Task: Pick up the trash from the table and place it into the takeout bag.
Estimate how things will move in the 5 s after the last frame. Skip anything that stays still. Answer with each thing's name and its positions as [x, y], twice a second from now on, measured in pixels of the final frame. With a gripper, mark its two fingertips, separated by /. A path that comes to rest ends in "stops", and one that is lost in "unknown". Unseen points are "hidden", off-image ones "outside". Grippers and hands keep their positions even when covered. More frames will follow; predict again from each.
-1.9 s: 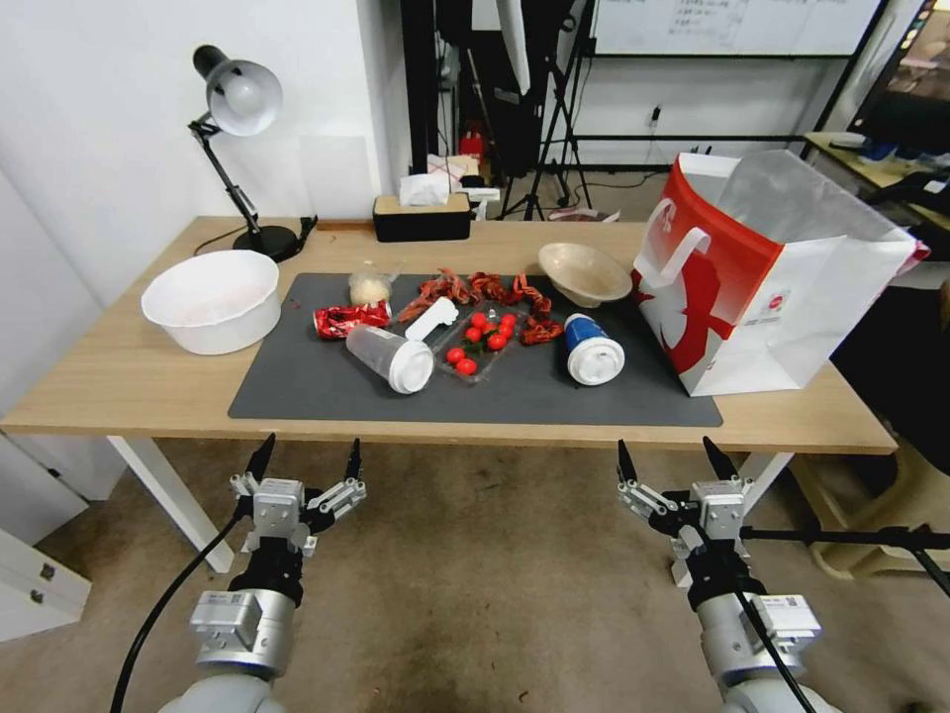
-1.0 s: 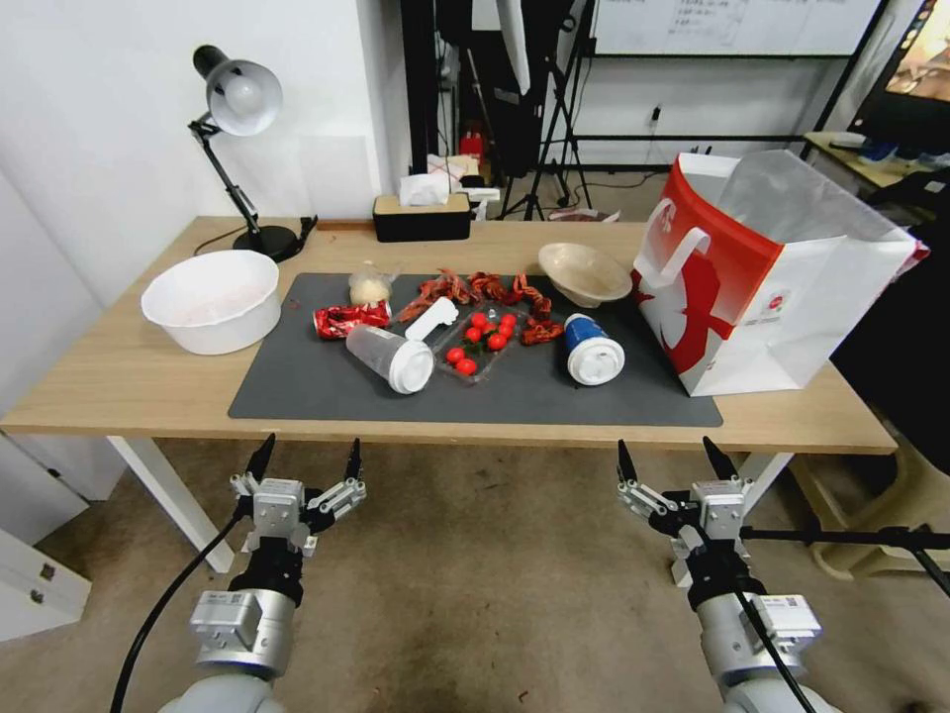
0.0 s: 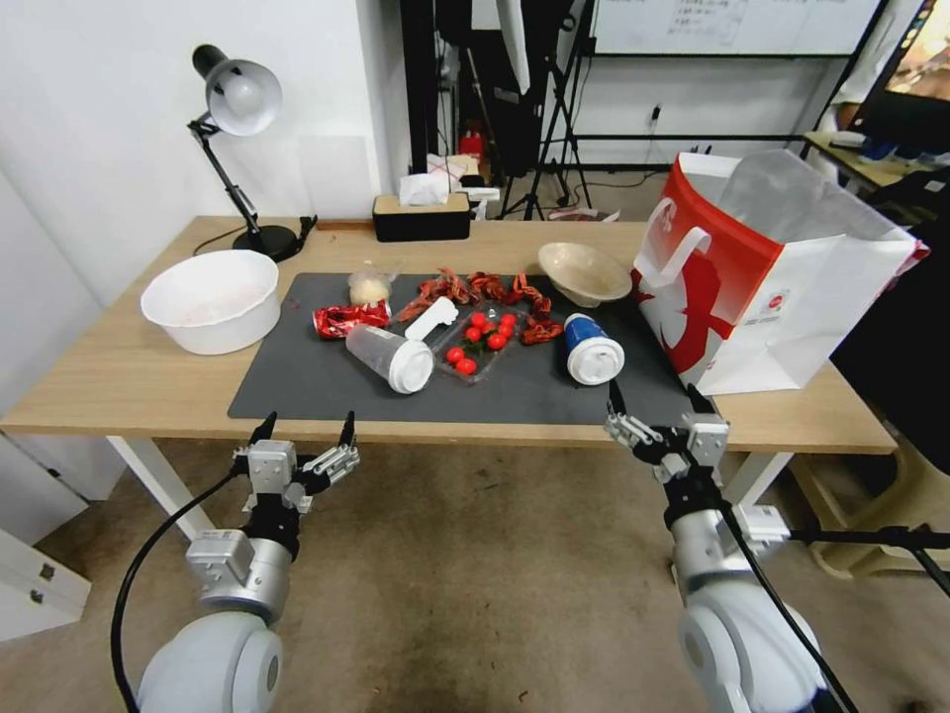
blue paper cup with white lid: [592, 349] [592, 349] [591, 348] [588, 346] [586, 334] [586, 276] [683, 172] [850, 151] [824, 184] hidden hidden
robot's right gripper: [687, 385]/[613, 381] [666, 359]/[603, 353] [621, 352]/[565, 347] [617, 354]/[560, 350] [607, 356]/[562, 353] [597, 330]/[558, 327] [745, 167]/[700, 157] [859, 201]/[815, 175] [848, 216]/[790, 177] [857, 163]/[804, 119] [724, 247]/[654, 256]

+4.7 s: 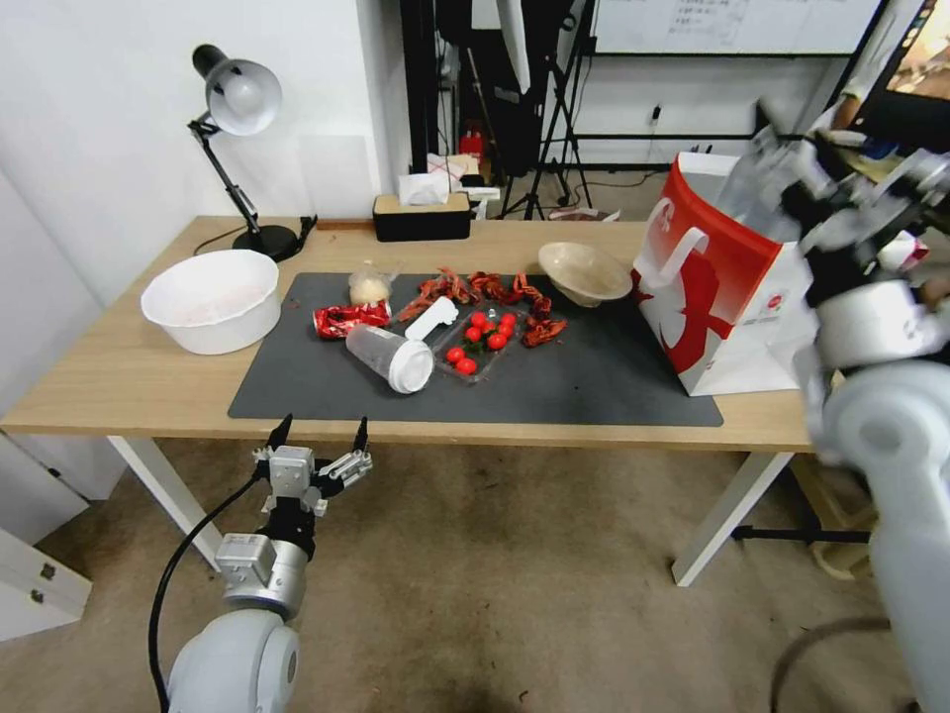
robot's right gripper: [828, 127]/[776, 95] [711, 302]/[635, 317] [683, 435]/[610, 444] [661, 485]/[594, 489] [659, 399]/[594, 403] [629, 316]/[578, 302] [614, 313]/[574, 286] [609, 302]/[574, 272] [615, 299]/[585, 273] [609, 295]/[596, 284] [609, 286]/[609, 286]

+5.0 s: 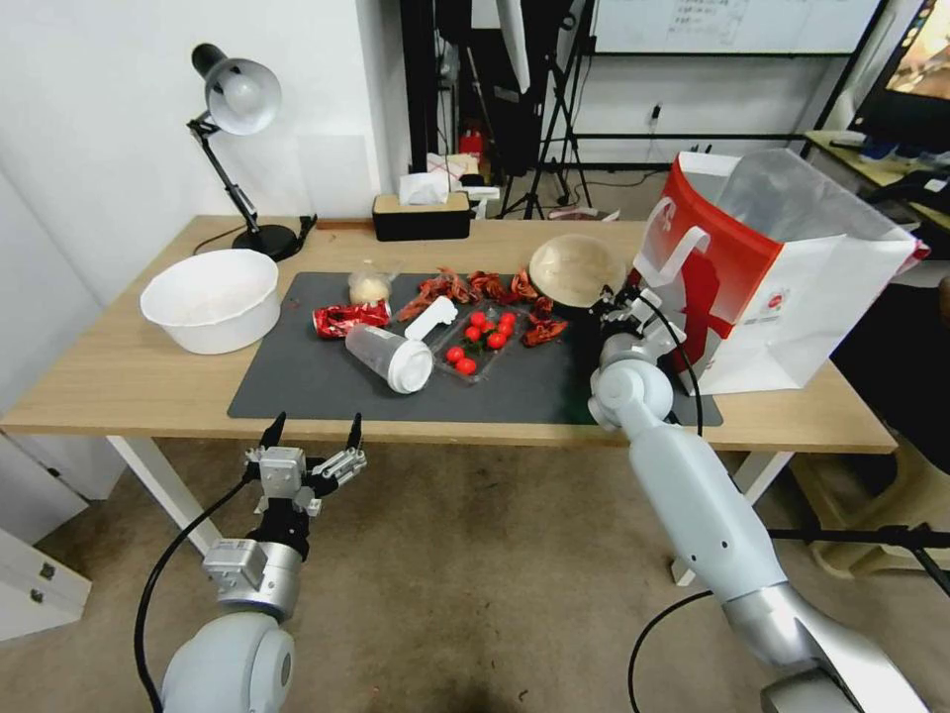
beige paper bowl: [577, 270] [562, 220] [547, 164] [600, 121] [689, 128] hidden hidden hidden hidden hidden hidden
robot's right gripper: [609, 286]/[609, 286] [616, 238]/[616, 238] [583, 172]/[582, 172] [675, 136]/[675, 136] [811, 121]/[810, 121] [867, 131]/[855, 132] [889, 141]/[817, 146] [751, 194]/[678, 215] [716, 368]/[639, 382] [721, 438]/[647, 441] [713, 451]/[641, 451]

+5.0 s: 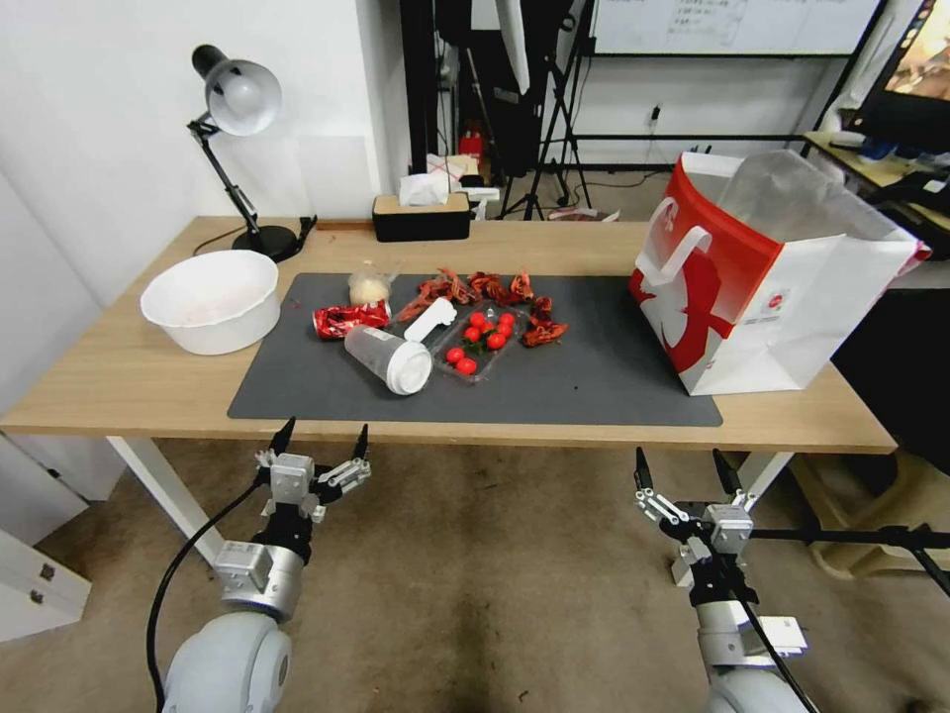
clear plastic cup with white lid: [390, 358] [390, 358] [390, 358] [392, 355] [395, 353] [395, 343] [411, 297] [516, 238] [645, 214] [734, 187] [781, 174]
robot's left gripper: [295, 423]/[363, 429] [356, 394]/[423, 410] [378, 354]/[440, 375] [382, 358]/[423, 372] [390, 364]/[413, 372] [394, 363]/[400, 365] [390, 335]/[397, 338] [458, 265]/[464, 268] [615, 230]/[620, 233] [768, 178]/[774, 182] [760, 181]/[765, 185]
robot's right gripper: [713, 451]/[641, 451] [709, 443]/[636, 443] [712, 437]/[639, 436] [713, 435]/[640, 434] [714, 434]/[640, 432] [715, 432]/[641, 431] [715, 431]/[641, 429] [717, 426]/[643, 424] [719, 410]/[645, 412] [724, 406]/[649, 408] [720, 396]/[646, 398]

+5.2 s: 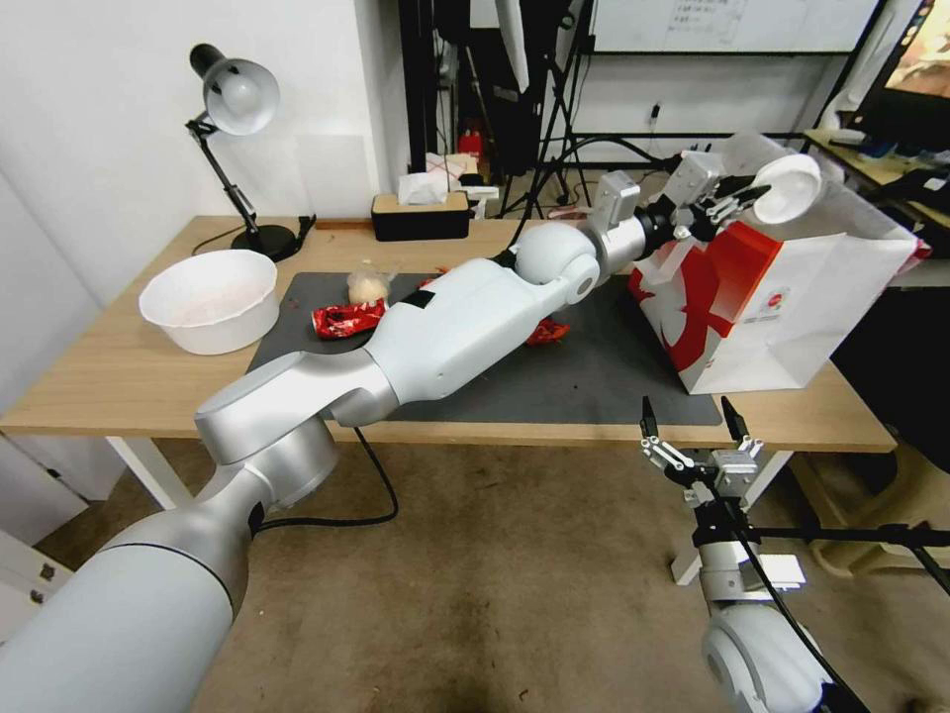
robot's left gripper: [756, 181]/[767, 189] [745, 150]/[793, 180] [619, 131]/[682, 156] [443, 216]/[496, 241] [336, 257]/[396, 279] [270, 316]/[337, 333] [238, 393]/[309, 404] [236, 421]/[306, 431] [263, 377]/[328, 395] [285, 318]/[335, 350] [333, 294]/[369, 335]
robot's right gripper: [719, 399]/[646, 399] [722, 397]/[648, 397] [720, 395]/[646, 395] [717, 391]/[644, 392] [705, 395]/[634, 397] [705, 403]/[632, 406] [707, 420]/[633, 422] [707, 433]/[633, 434] [707, 432]/[632, 434] [696, 421]/[623, 425] [698, 422]/[625, 425]

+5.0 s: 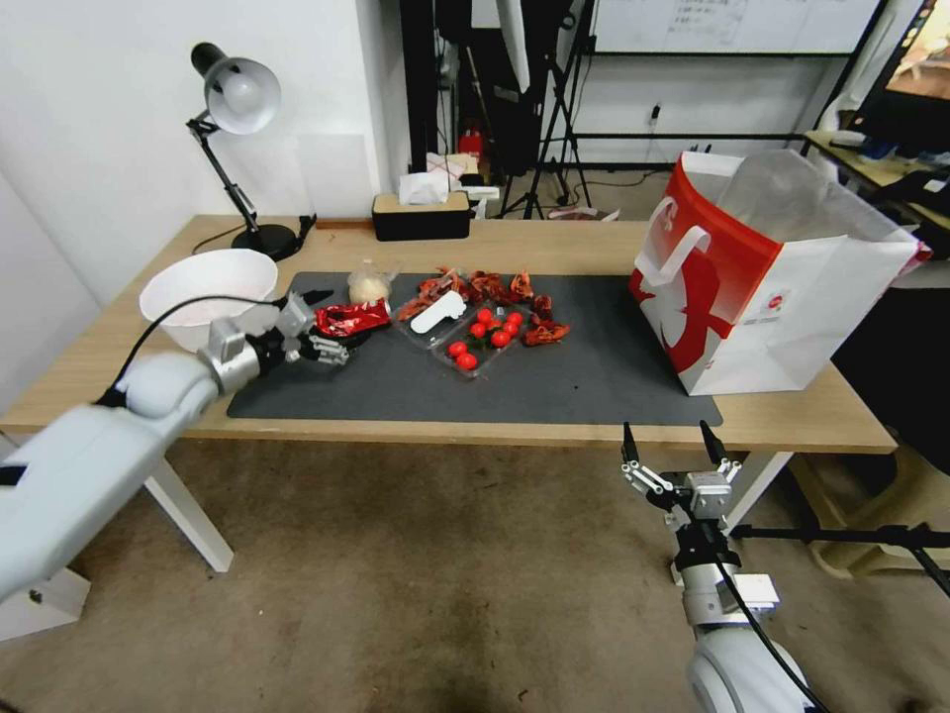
crushed red can: [352, 319] [352, 319] [352, 319] [350, 314] [352, 300] [426, 236] [580, 159] [722, 135] [776, 165] hidden hidden
robot's left gripper: [333, 294]/[369, 335] [332, 288]/[359, 332] [330, 297]/[350, 336] [332, 310]/[343, 334] [332, 306]/[342, 328] [394, 245]/[405, 270] [554, 153]/[565, 180] [722, 138]/[733, 168] [740, 184]/[750, 215] [749, 165]/[768, 213] [710, 94]/[749, 150]

